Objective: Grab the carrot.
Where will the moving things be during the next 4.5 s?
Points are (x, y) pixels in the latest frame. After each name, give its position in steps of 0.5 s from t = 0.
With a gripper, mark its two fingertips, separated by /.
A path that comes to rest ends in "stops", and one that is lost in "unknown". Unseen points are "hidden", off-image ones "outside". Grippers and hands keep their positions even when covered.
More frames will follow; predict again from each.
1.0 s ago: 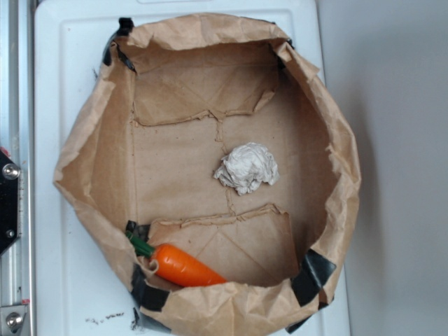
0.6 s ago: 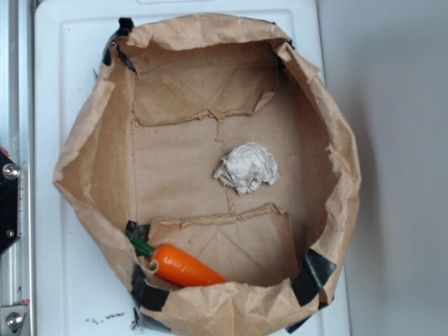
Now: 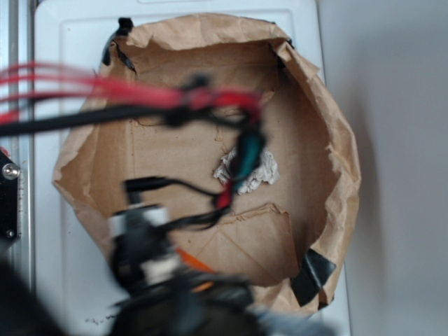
orange toy carrot: (179, 265) (179, 265) (179, 265) (187, 267) (193, 265) (195, 257) (197, 248) (199, 240) (197, 230) (199, 230)
black robot gripper: (143, 228)/(158, 329) (192, 140)/(208, 240) (195, 126)/(204, 224) (182, 168)/(184, 259) (175, 194)/(173, 279) (173, 199)/(173, 275) (172, 203)/(174, 272) (170, 207)/(174, 267) (165, 210)/(169, 253) (175, 211)/(179, 252)

